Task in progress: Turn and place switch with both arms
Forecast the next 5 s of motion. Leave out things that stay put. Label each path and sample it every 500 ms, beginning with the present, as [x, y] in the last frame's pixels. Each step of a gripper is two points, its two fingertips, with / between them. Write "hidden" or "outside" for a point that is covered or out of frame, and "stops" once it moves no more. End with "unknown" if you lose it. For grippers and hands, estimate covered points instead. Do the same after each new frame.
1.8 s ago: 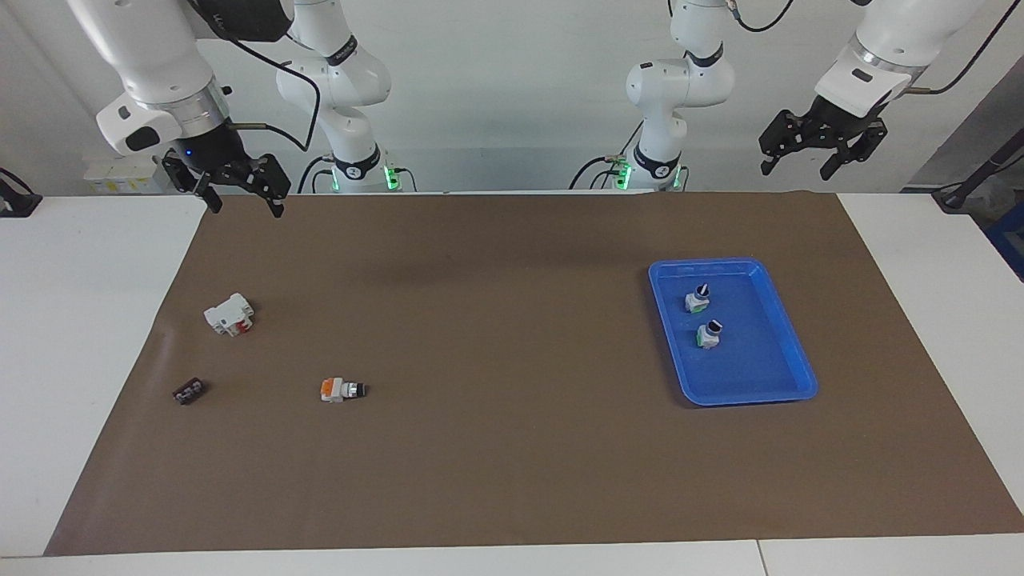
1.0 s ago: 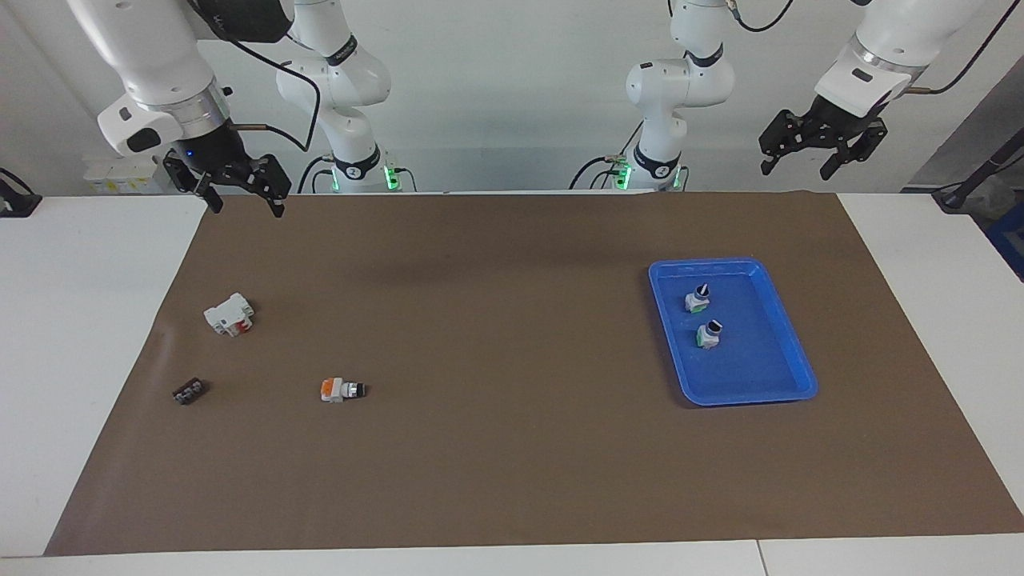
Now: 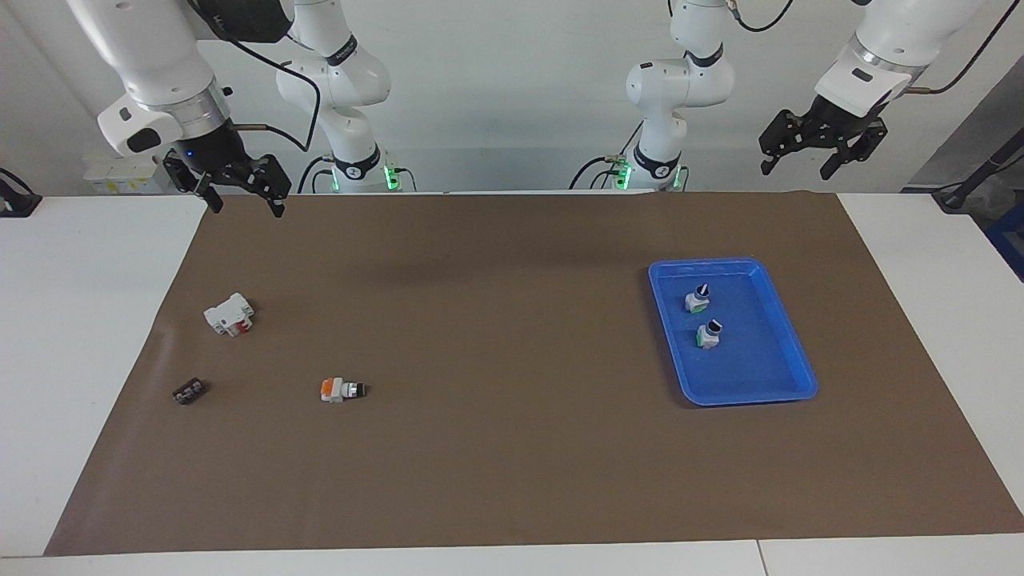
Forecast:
small rotary switch with black knob: [342, 390] [342, 390] [342, 390] [342, 390] [342, 390] [342, 390] [342, 390] [342, 389] [354, 375] [407, 321] [469, 260]
robot's right gripper: [221, 209]/[278, 213] [221, 209]/[279, 214] [222, 213]/[280, 218] [238, 267]/[296, 266] [283, 346]/[335, 325] [310, 384]/[335, 344] [328, 395]/[334, 356] [334, 411]/[337, 380] [342, 398]/[342, 380] [402, 340]/[399, 323] [473, 277]/[468, 261]

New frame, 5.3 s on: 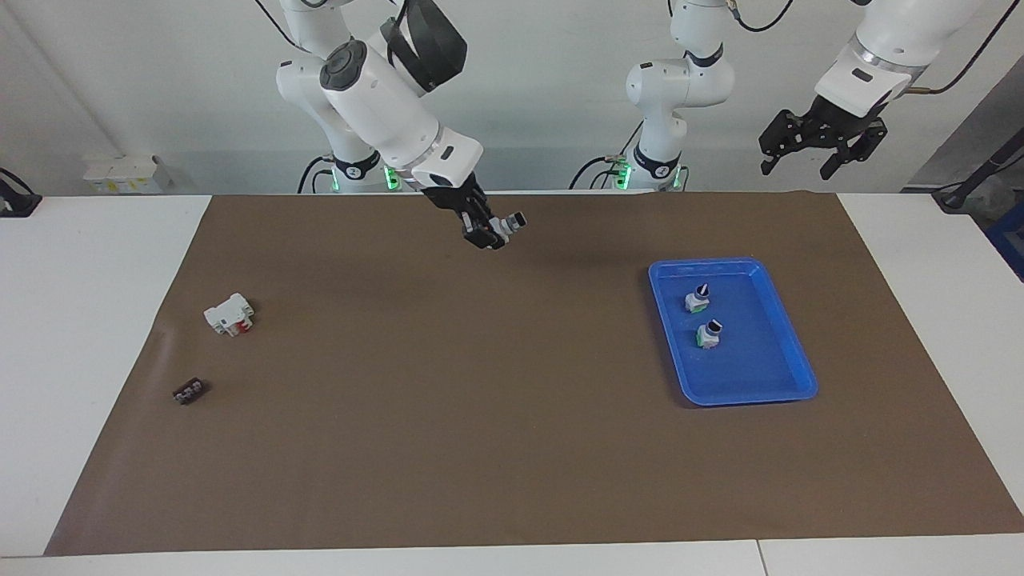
small rotary switch with black knob: [504, 226] [537, 201] [542, 194] [559, 186] [583, 173] [587, 171] stops
robot's left gripper: [768, 170]/[824, 173] [768, 170]/[824, 173] [762, 168]/[818, 172] [707, 151]/[755, 163] [641, 128]/[675, 137] [620, 144]/[642, 145] [609, 159]/[616, 158] [604, 162]/[609, 162] stops
robot's right gripper: [499, 247]/[496, 231] [531, 221]/[529, 204] [537, 212]/[535, 196] [550, 209]/[548, 193] [572, 196]/[571, 181] [574, 196]/[573, 181] [578, 194]/[577, 178] stops

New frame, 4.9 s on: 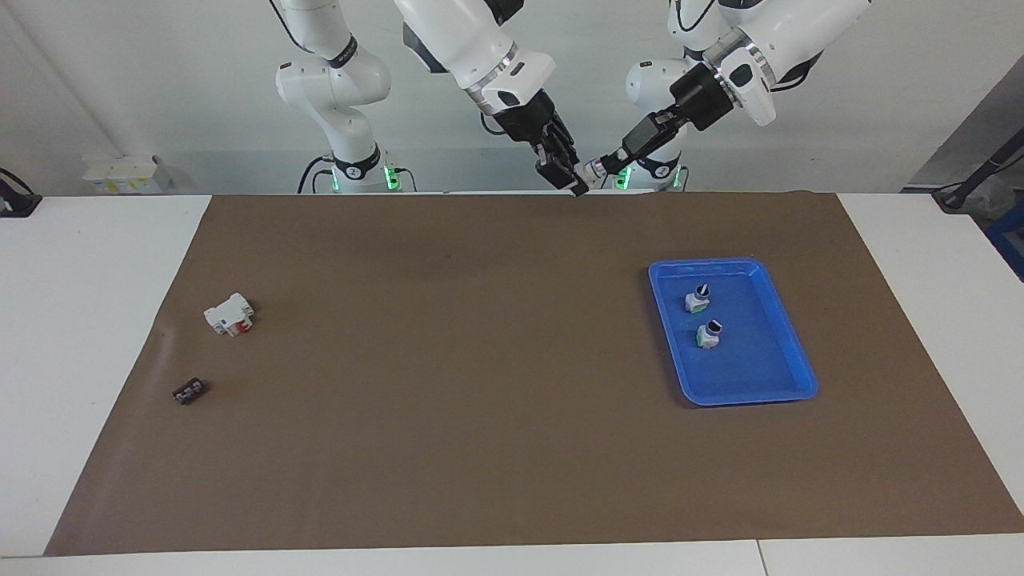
small rotary switch with black knob: [592, 171] [592, 171] [592, 171] [592, 172] [592, 173] [591, 175] [590, 176] [605, 194] [628, 222] [664, 259] [694, 285]
robot's left gripper: [607, 169]/[611, 169] [608, 169]/[609, 169] [609, 169]/[609, 167] [610, 167]/[608, 164] [610, 168]/[607, 163] [608, 170]/[604, 166] [609, 170]/[605, 166] [616, 174]/[612, 170] [656, 207]/[651, 203] [687, 245]/[683, 242] [711, 270]/[707, 267]
robot's right gripper: [584, 193]/[583, 178] [583, 193]/[583, 178] [583, 193]/[583, 178] [583, 192]/[583, 177] [583, 194]/[583, 179] [582, 198]/[582, 183] [583, 198]/[583, 183] [584, 198]/[584, 169] [559, 202]/[564, 166] [495, 236]/[513, 196] [460, 248]/[499, 212]

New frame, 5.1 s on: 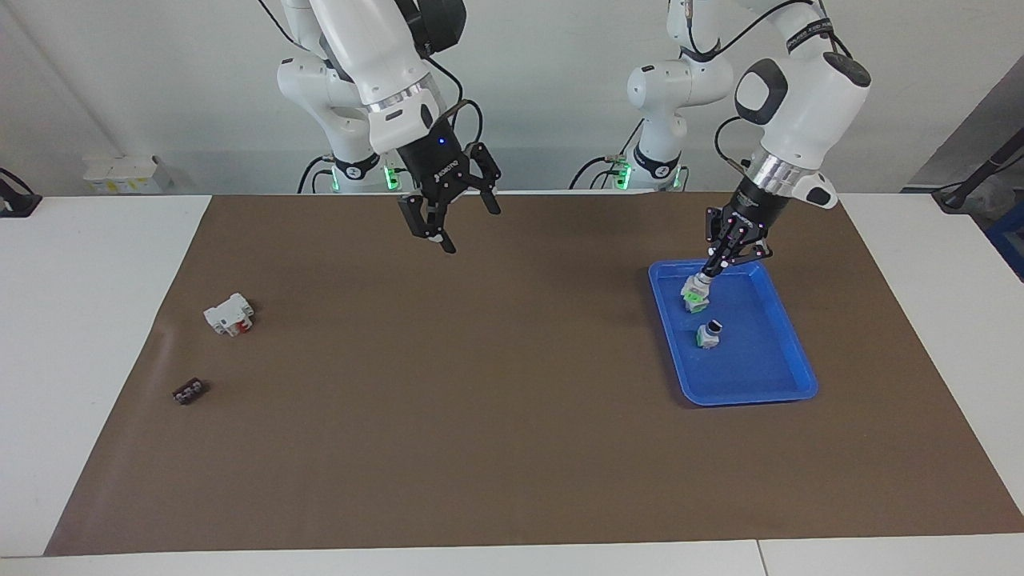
small rotary switch with black knob: [698, 288] [737, 305] [743, 314] [734, 316] [731, 347] stops
robot's left gripper: [716, 274]/[713, 270] [754, 294]/[751, 290] [757, 304]/[755, 301] [749, 304]/[747, 300] [752, 305]/[747, 292] [761, 288]/[772, 268] [759, 266]/[799, 257] [763, 239]/[818, 242] [758, 206]/[814, 213] [760, 195]/[817, 200] [769, 190]/[825, 193]
robot's right gripper: [452, 251]/[493, 216] [369, 267]/[425, 246] [248, 266]/[312, 257] [187, 208]/[249, 208] [197, 199]/[255, 205] [206, 198]/[265, 203] stops

